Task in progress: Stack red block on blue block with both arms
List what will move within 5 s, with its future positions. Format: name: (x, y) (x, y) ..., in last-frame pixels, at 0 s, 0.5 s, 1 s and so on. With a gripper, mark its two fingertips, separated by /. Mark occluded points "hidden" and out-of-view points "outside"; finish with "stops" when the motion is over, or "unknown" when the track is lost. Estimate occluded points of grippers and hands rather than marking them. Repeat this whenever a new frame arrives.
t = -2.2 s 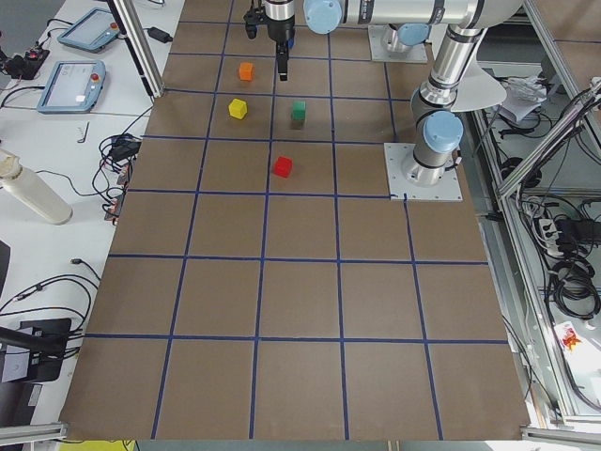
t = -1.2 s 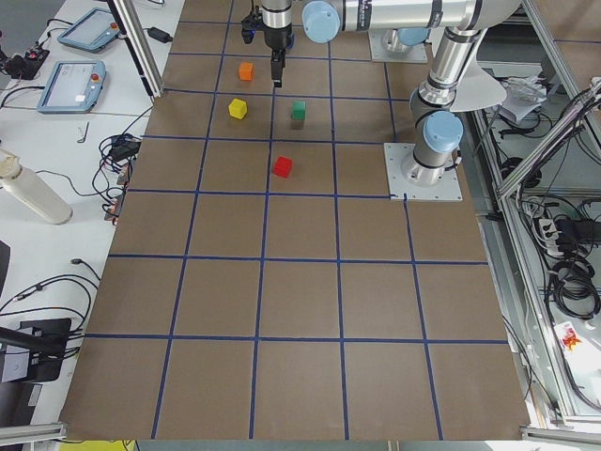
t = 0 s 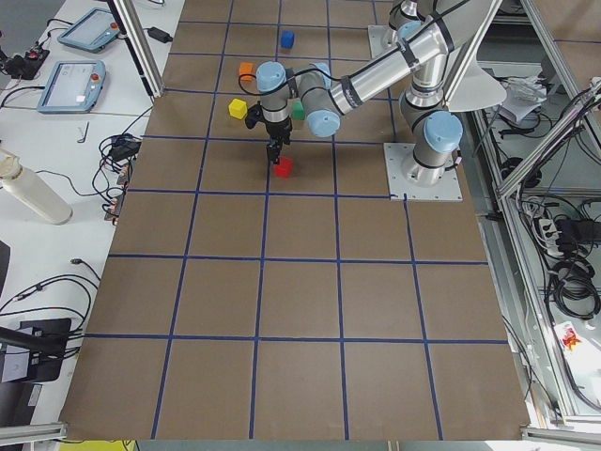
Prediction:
red block: (283, 166) (283, 166) (278, 156) (271, 140) (266, 124) (269, 104) (272, 84) (275, 69) (278, 73) (282, 77) (284, 79)
robot's left gripper: (278, 164)/(287, 146) (278, 172)/(287, 153) (278, 178)/(286, 162) (274, 167)/(280, 156) (264, 127)/(267, 116) (268, 89)/(269, 78) (274, 77)/(275, 66) (275, 74)/(275, 64) (277, 76)/(277, 65) (280, 79)/(281, 69) (284, 85)/(285, 76)

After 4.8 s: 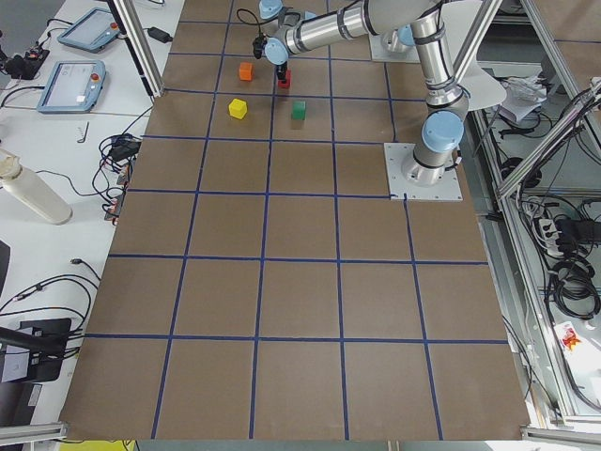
red block: (284, 79) (284, 80) (284, 81) (285, 82) (285, 82) (285, 82) hidden hidden hidden (286, 25) (287, 26)
robot's left gripper: (284, 83)/(285, 73) (281, 84)/(283, 69) (267, 86)/(268, 69) (265, 87)/(266, 69) (272, 89)/(275, 70) (276, 91)/(279, 71) stops
robot's right gripper: outside outside (287, 12)/(288, 1) (289, 42)/(289, 30) (285, 70)/(285, 57) (286, 89)/(288, 76) (286, 89)/(287, 79) (284, 53)/(285, 44) (287, 28)/(288, 21) stops

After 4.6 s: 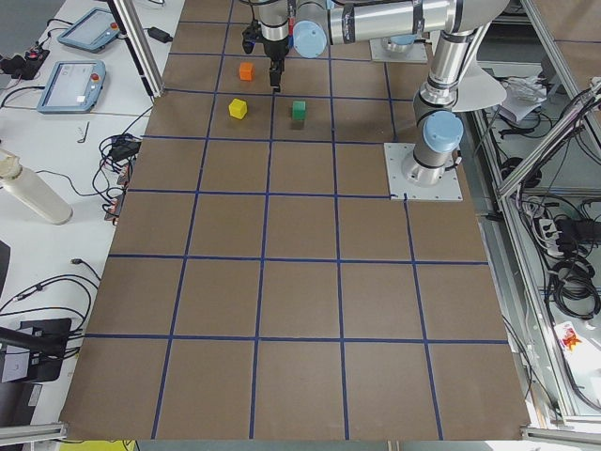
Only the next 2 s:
robot's right gripper: (287, 31)/(287, 23) (286, 32)/(287, 25) (286, 33)/(287, 26) (286, 34)/(287, 24) (283, 20)/(284, 7)

